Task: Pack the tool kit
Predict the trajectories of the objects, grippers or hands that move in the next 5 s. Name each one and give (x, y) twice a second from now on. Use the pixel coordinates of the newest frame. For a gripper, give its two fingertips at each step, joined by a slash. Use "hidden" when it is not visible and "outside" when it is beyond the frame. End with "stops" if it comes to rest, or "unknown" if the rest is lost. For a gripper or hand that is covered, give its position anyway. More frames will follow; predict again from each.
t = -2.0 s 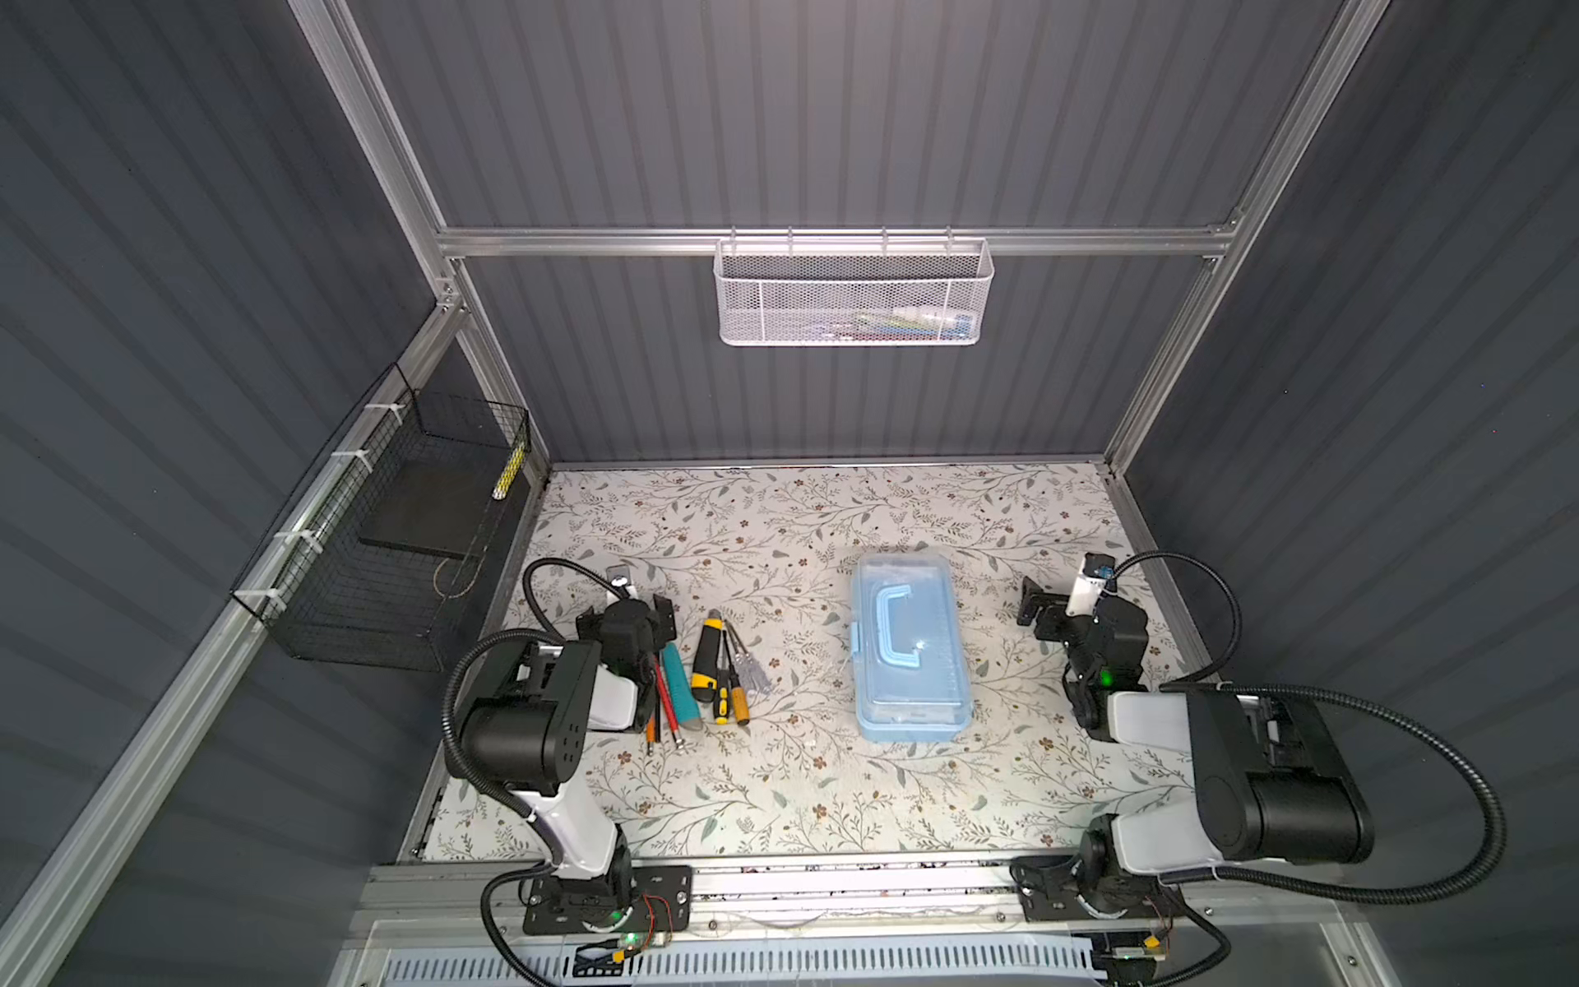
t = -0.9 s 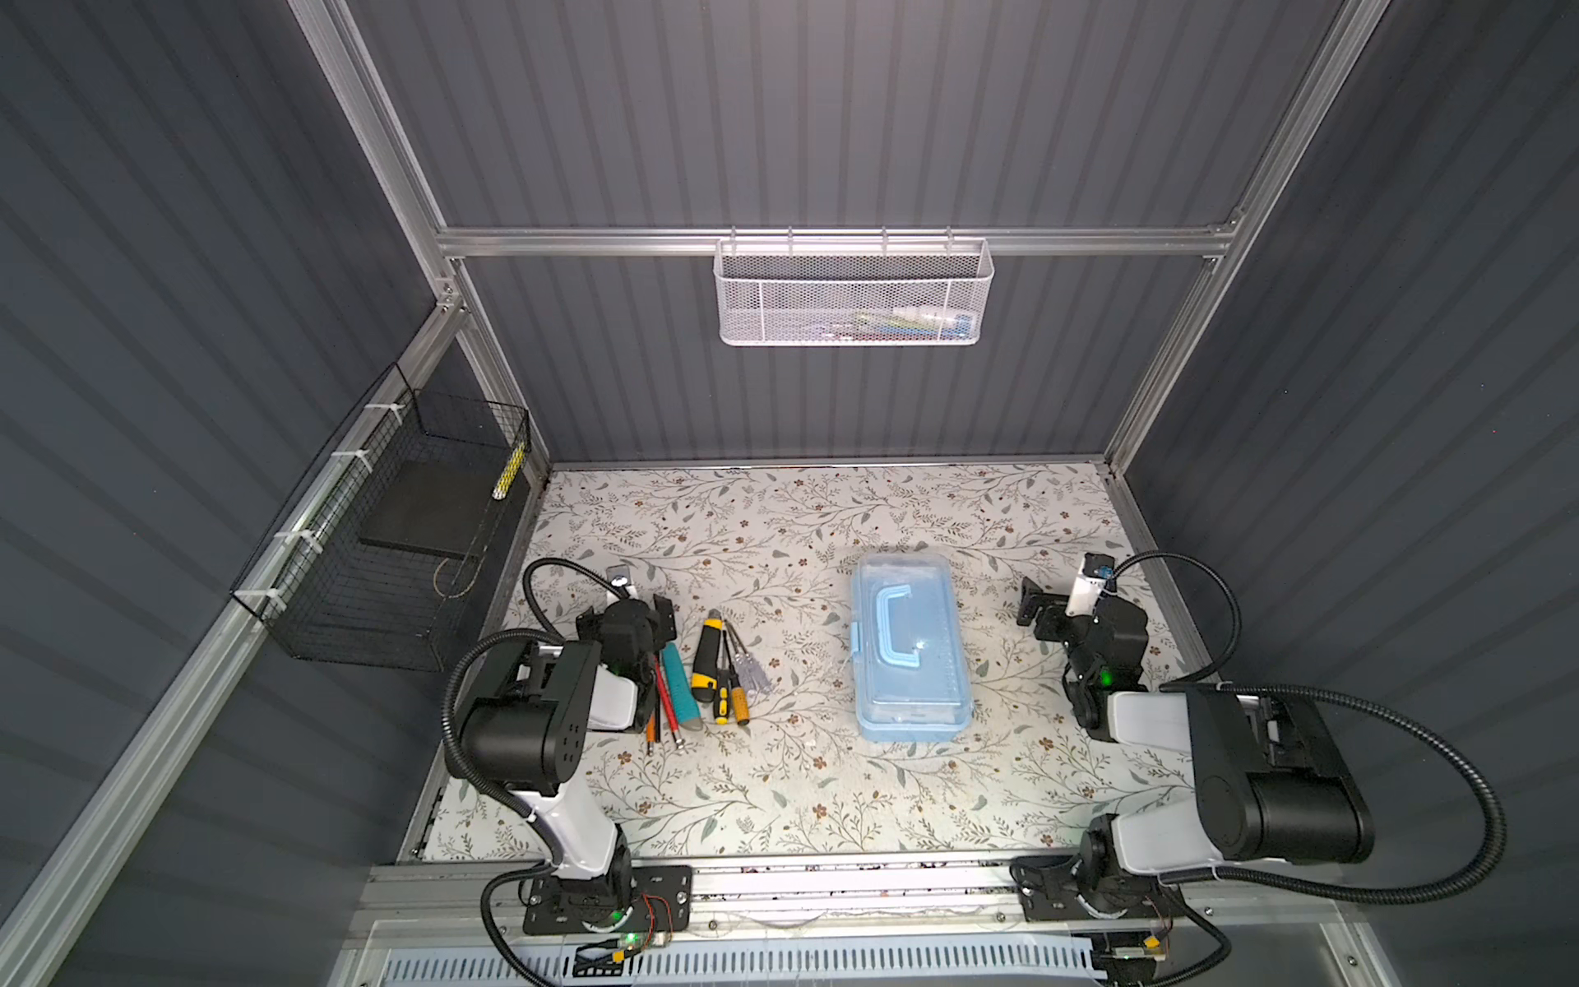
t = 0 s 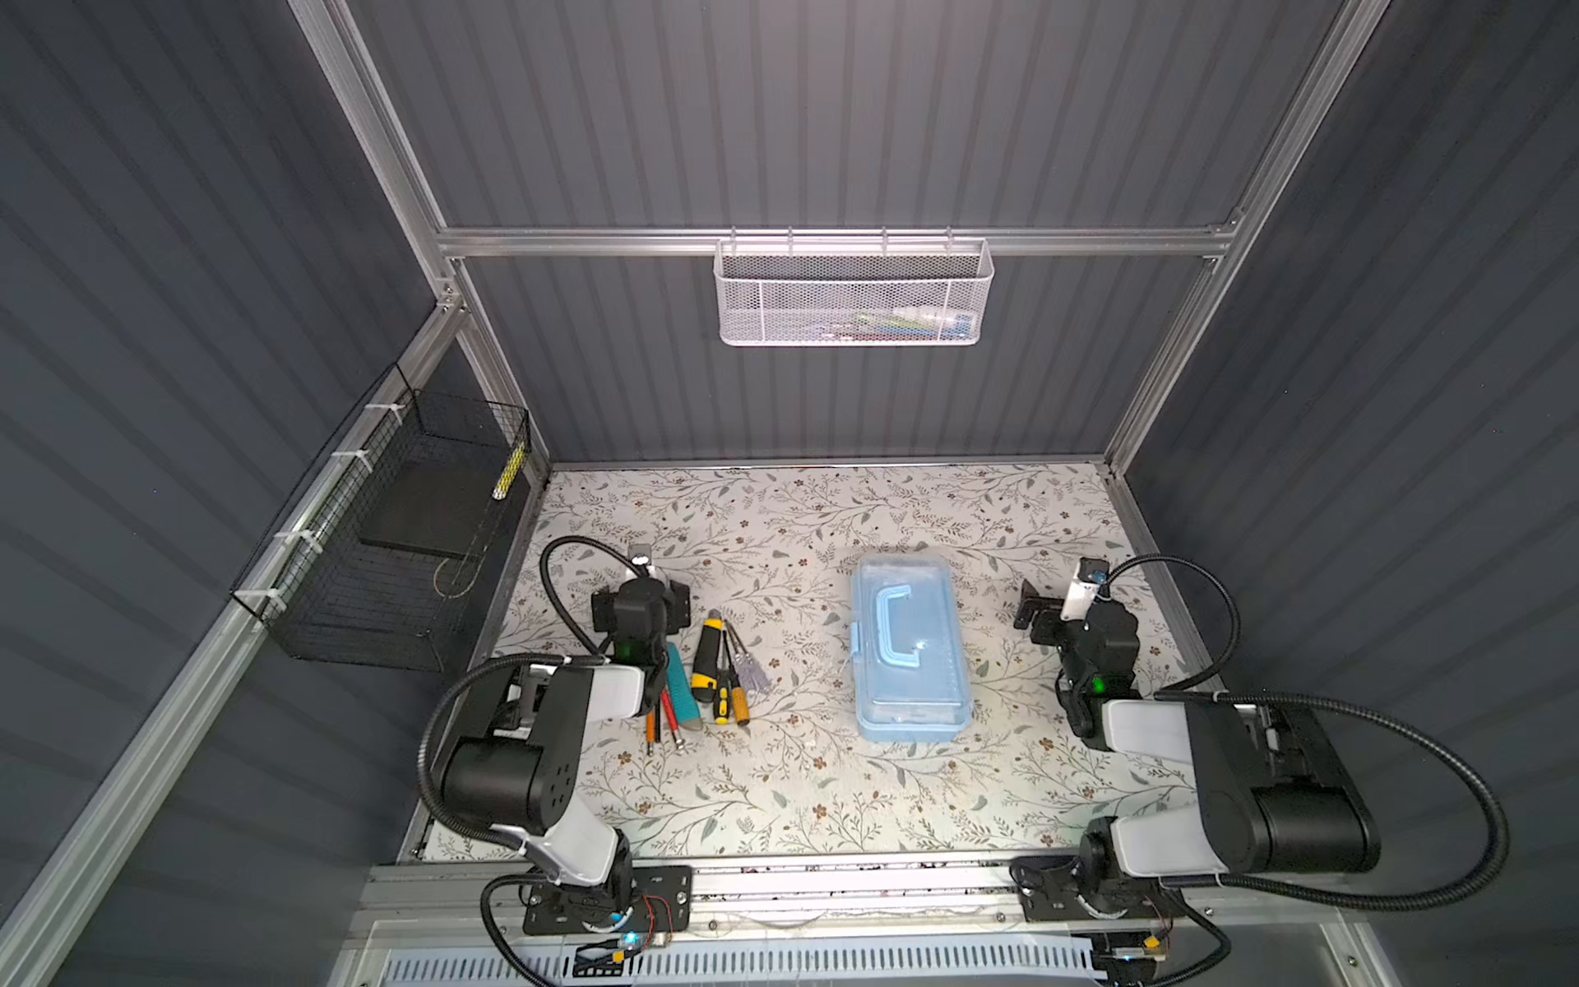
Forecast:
robot's left gripper: (609, 588)/(668, 582) (616, 562)/(675, 546) (724, 594)/(773, 588) (779, 624)/(825, 623) (801, 632)/(846, 632) (815, 631)/(859, 631) (809, 624)/(854, 624) (807, 613)/(851, 612) (820, 598)/(848, 589) (845, 619)/(862, 606) (861, 614)/(867, 601)
robot's right gripper: (1030, 579)/(1091, 584) (1005, 537)/(1072, 547) (929, 565)/(972, 572) (879, 615)/(908, 622) (863, 619)/(891, 627) (860, 606)/(878, 618) (864, 606)/(871, 611) (880, 599)/(883, 603) (907, 591)/(907, 595) stops

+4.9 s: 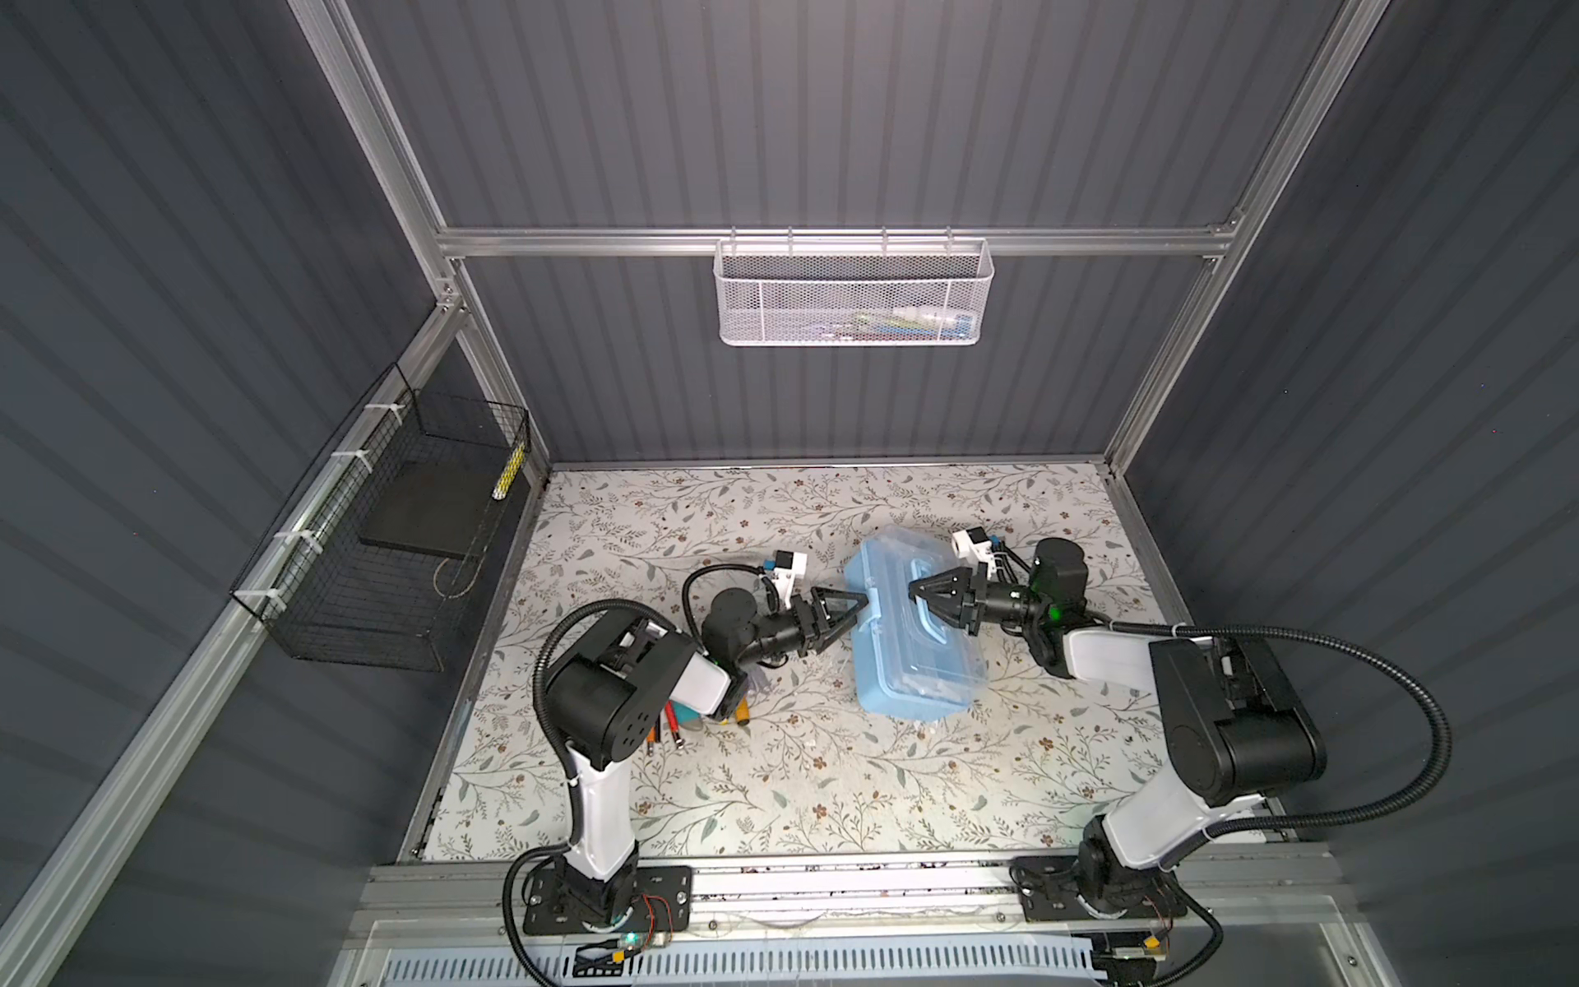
blue toolbox with clear lid: (913, 624) (915, 619) (913, 629) (894, 618) (886, 616) (884, 620) (879, 624) (880, 633) (888, 636) (899, 635) (905, 634)
robot's left gripper: (858, 616)/(865, 603) (872, 621)/(875, 607) (832, 630)/(842, 610) (803, 591)/(832, 573) (829, 575)/(854, 558) (860, 576)/(884, 561) (865, 568)/(888, 554) (890, 555)/(914, 543) (915, 551)/(943, 541) (846, 555)/(893, 549) (752, 609)/(799, 606)
robot's right gripper: (911, 590)/(911, 594) (912, 587)/(912, 591) (904, 594)/(905, 598) (893, 581)/(894, 585) (886, 573)/(886, 578) (884, 577)/(884, 585) (889, 566)/(895, 581) (951, 550)/(967, 564) (972, 566)/(992, 580) (976, 576)/(998, 589) (965, 585)/(988, 597)

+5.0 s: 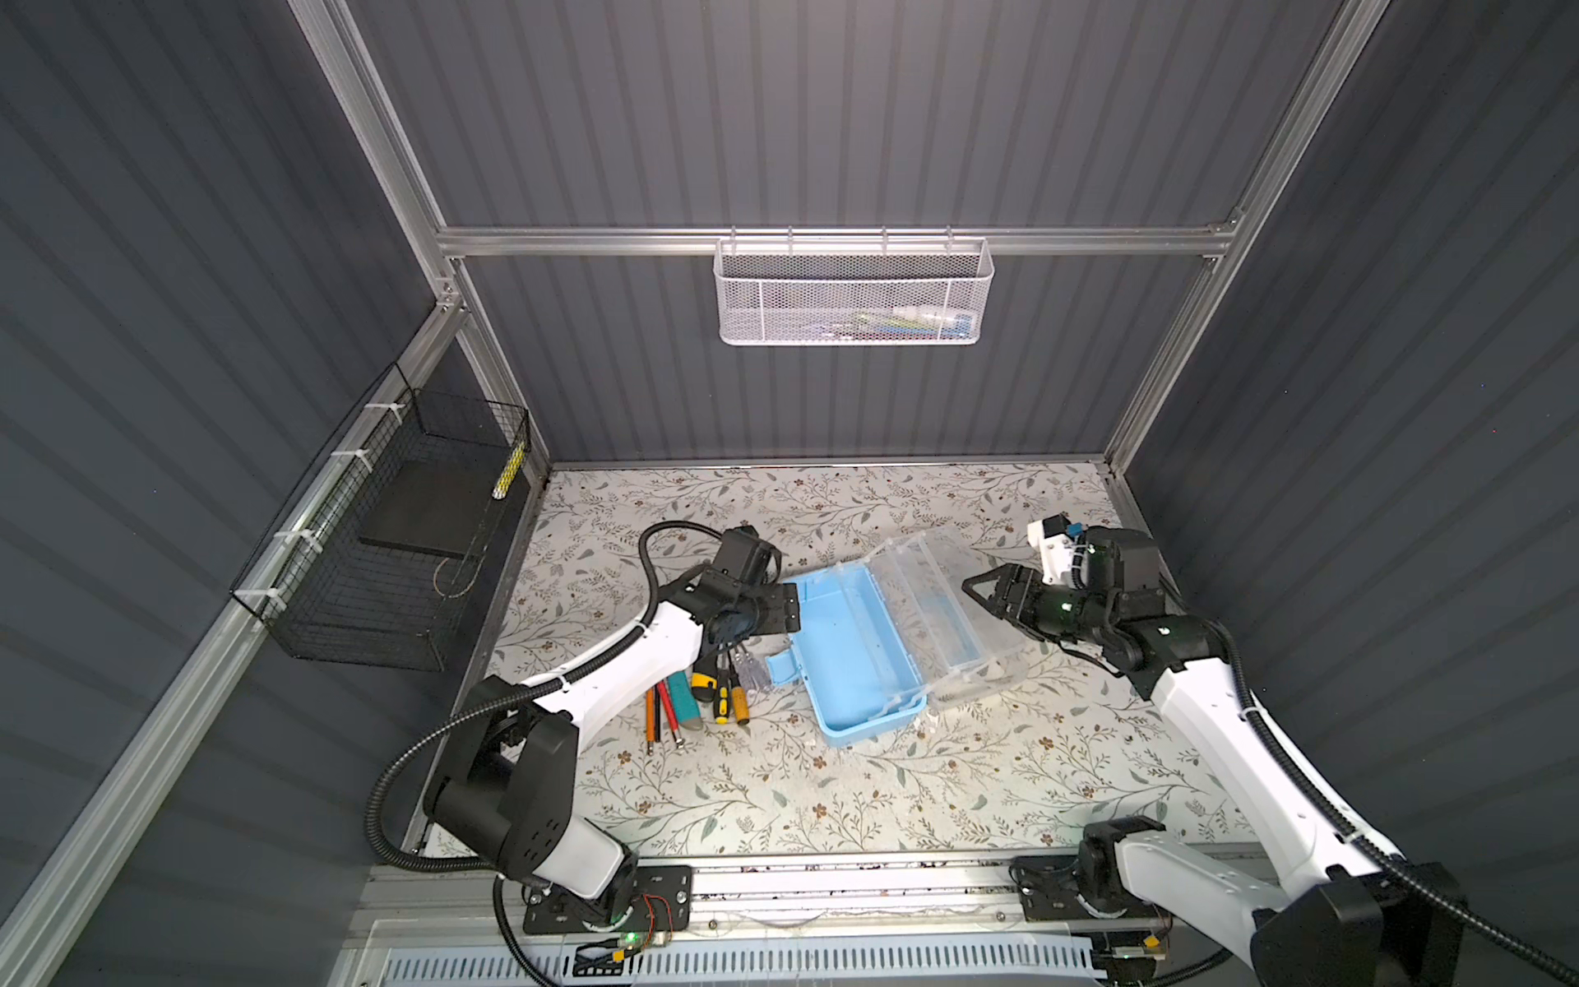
robot's left gripper: (752, 609)/(799, 605) (793, 608)/(836, 605) (805, 578)/(849, 574) (709, 591)/(768, 581) (648, 664)/(678, 652) (646, 679)/(666, 670) (658, 676)/(671, 670) stops
robot's right gripper: (965, 585)/(988, 597) (962, 580)/(984, 593) (960, 580)/(982, 592) (935, 572)/(959, 579) (923, 582)/(947, 588) (920, 583)/(945, 590) (917, 587)/(943, 594) stops

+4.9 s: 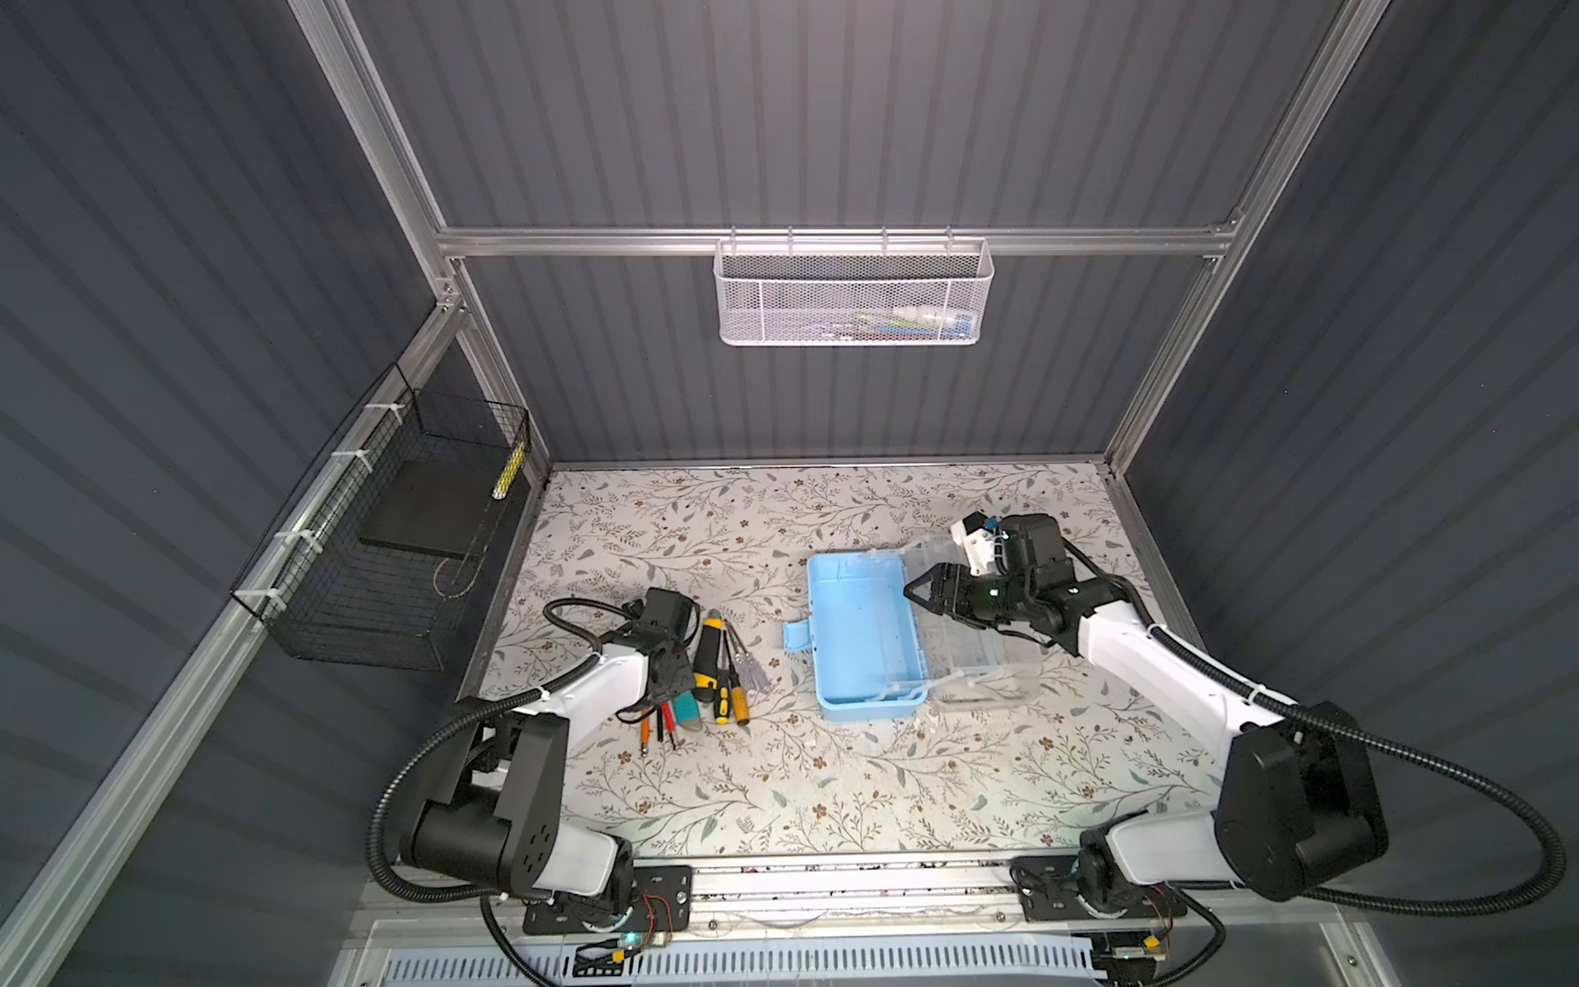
red hex key: (664, 693) (702, 659) (764, 632) (846, 637) (868, 649) stops
robot's left gripper: (660, 681)/(664, 679) (661, 665)/(666, 664) (763, 596)/(768, 595) (866, 618)/(870, 617) (870, 632)/(874, 631) (860, 618)/(887, 614) (795, 576)/(824, 573) (672, 662)/(695, 655) (647, 673)/(660, 667) stops
robot's right gripper: (907, 588)/(932, 596) (906, 588)/(930, 597) (921, 577)/(945, 587) (942, 579)/(967, 589) (948, 584)/(975, 595) (947, 581)/(973, 591) (932, 582)/(958, 588) (893, 607)/(919, 611) stops

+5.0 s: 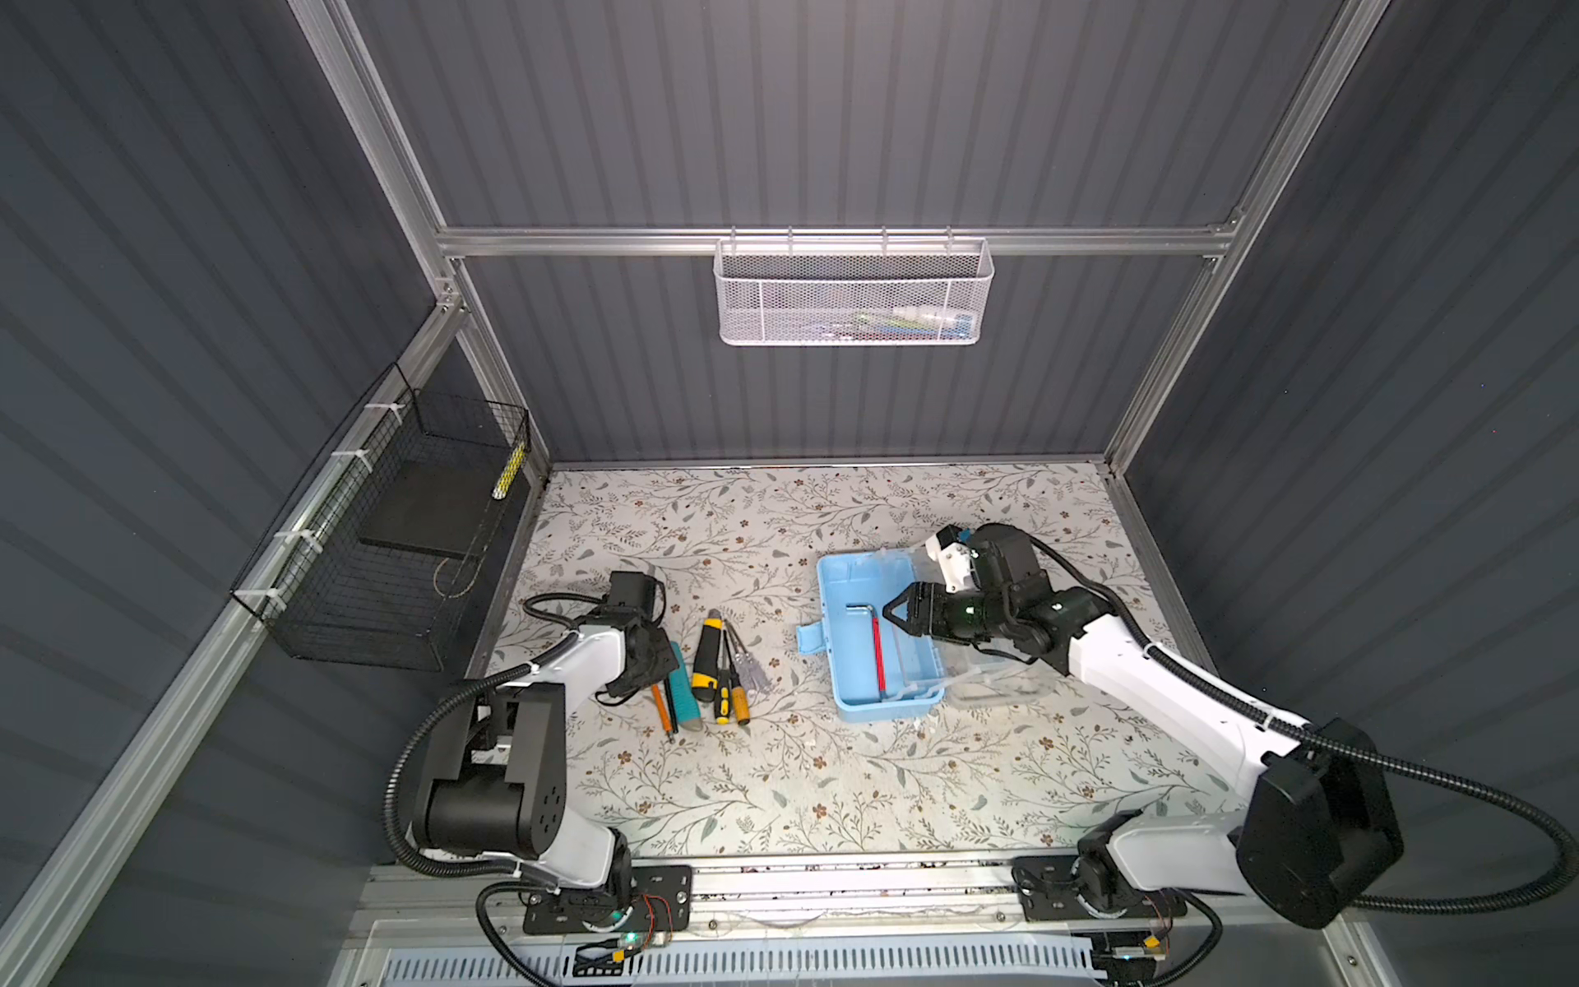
orange hex key: (654, 688) (654, 685) (728, 638) (799, 618) (843, 635) (861, 645) stops
robot's left gripper: (651, 669)/(656, 667) (652, 668)/(656, 665) (693, 610)/(698, 608) (828, 576)/(833, 575) (858, 599)/(862, 598) (859, 626)/(864, 626) (858, 622)/(875, 619) (845, 576)/(875, 575) (735, 618)/(770, 614) (673, 644)/(698, 636) (657, 652)/(673, 644)
robot's right gripper: (884, 608)/(911, 613) (883, 607)/(910, 612) (887, 594)/(913, 600) (899, 586)/(925, 593) (914, 599)/(941, 607) (921, 601)/(948, 610) (921, 601)/(950, 610) (921, 584)/(950, 592) (924, 591)/(957, 593) (888, 616)/(924, 614) (879, 612)/(914, 611)

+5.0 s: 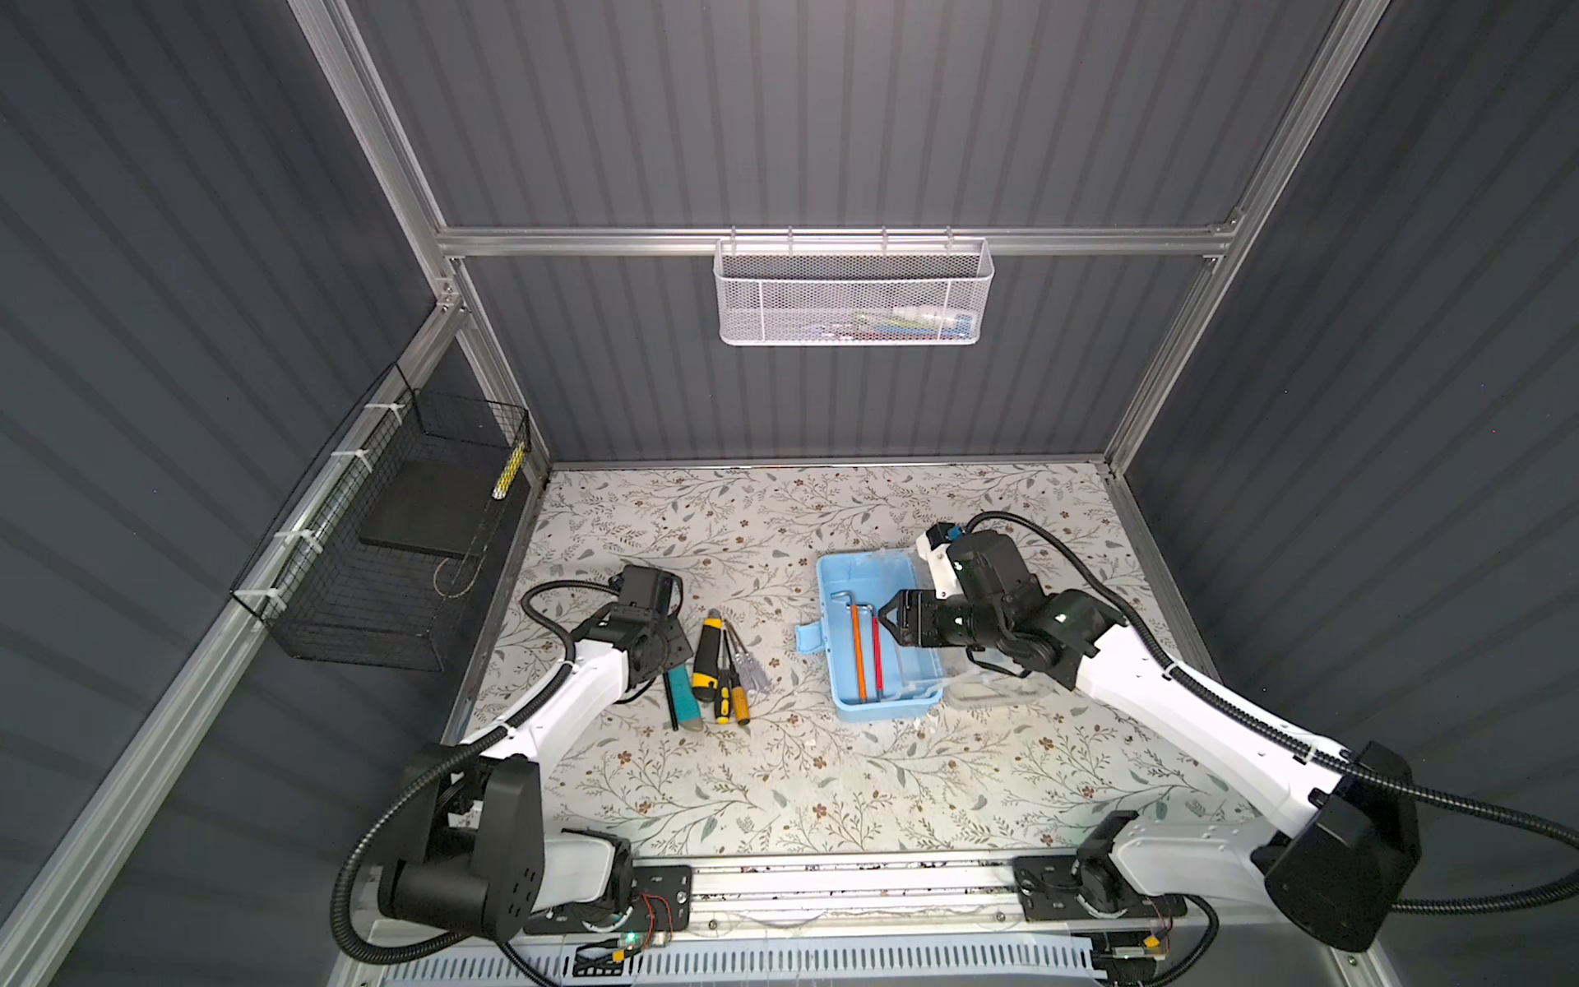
black hex key: (661, 676) (661, 676) (661, 676) (661, 675) (661, 671) (706, 649) (765, 629) (855, 622) (864, 634) stops
robot's left gripper: (657, 652)/(673, 644) (653, 660)/(664, 654) (655, 663)/(665, 658) (656, 664)/(665, 660) (660, 658)/(662, 657) (659, 654)/(662, 653) (776, 603)/(778, 602) (860, 601)/(862, 601) (867, 619)/(869, 618) (867, 619)/(885, 614) (852, 587)/(877, 585)
robot's right gripper: (879, 612)/(914, 611) (874, 613)/(909, 613) (870, 615)/(905, 615) (868, 617)/(903, 618) (868, 618)/(902, 619) (863, 613)/(896, 615) (889, 598)/(922, 602) (919, 595)/(952, 602) (926, 599)/(958, 607) (925, 601)/(959, 609) (923, 588)/(956, 594)

